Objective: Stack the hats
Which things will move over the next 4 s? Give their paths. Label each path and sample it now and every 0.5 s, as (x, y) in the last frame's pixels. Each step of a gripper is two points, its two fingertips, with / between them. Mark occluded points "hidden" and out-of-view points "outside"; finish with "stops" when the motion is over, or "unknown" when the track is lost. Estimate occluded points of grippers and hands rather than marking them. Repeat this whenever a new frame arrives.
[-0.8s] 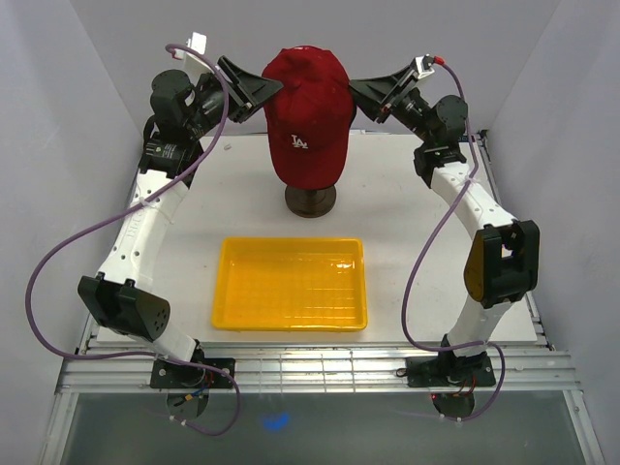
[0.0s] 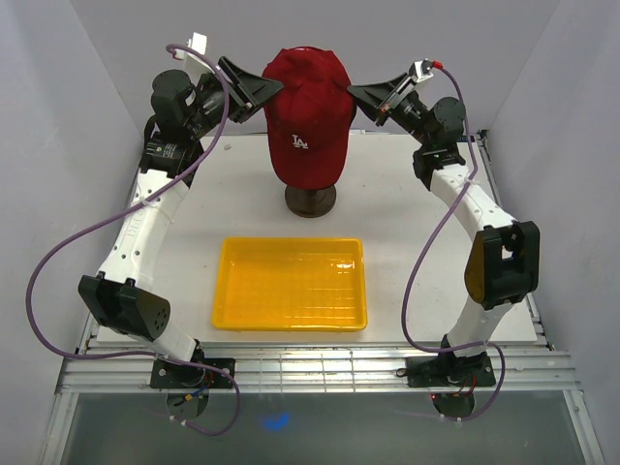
robot's left gripper: (275, 92)/(282, 84) (275, 92)/(282, 84) (275, 96)/(283, 88) (274, 94)/(282, 85) (272, 90)/(281, 82) (259, 86)/(268, 78) (254, 87)/(263, 79) (225, 136)/(237, 131) (228, 188)/(241, 183)
robot's right gripper: (348, 88)/(348, 88) (350, 91)/(350, 91) (351, 95)/(351, 95) (352, 93)/(352, 100) (355, 90)/(355, 101) (363, 82)/(362, 99) (377, 86)/(375, 104) (406, 140)/(417, 153) (410, 200)/(432, 211)

